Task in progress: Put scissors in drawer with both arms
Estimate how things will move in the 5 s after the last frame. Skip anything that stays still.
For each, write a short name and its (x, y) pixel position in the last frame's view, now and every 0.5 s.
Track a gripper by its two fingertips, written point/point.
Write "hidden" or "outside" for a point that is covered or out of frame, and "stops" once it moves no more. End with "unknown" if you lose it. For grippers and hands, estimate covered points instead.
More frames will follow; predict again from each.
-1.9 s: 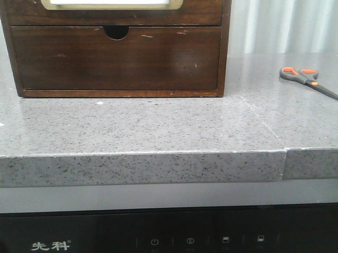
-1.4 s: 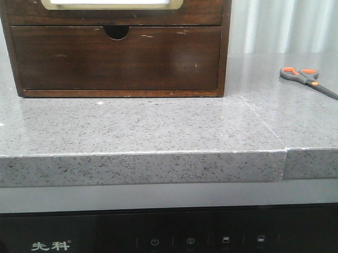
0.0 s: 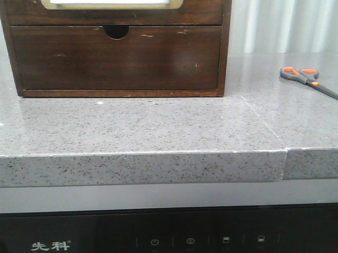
wooden drawer with white handle: (114, 12) (114, 12) (114, 12) (114, 12) (114, 12) (114, 12) (115, 11) (117, 12) (121, 17) (125, 21) (127, 24)
left gripper: outside outside outside outside (58, 32)/(54, 30) (73, 20)/(69, 18) (70, 12)/(65, 9) (53, 12)/(49, 8) (35, 18)/(31, 10) (16, 24)/(14, 11) (4, 27)/(3, 13)

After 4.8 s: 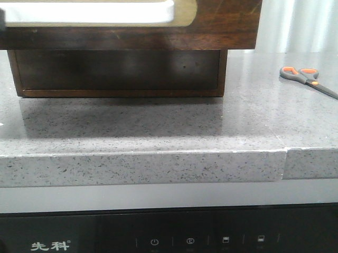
right gripper: outside outside outside outside outside (317, 72)/(324, 74) (312, 85)/(320, 86) (315, 88)/(326, 87) (318, 89)/(327, 88) (330, 9)/(336, 10) outside

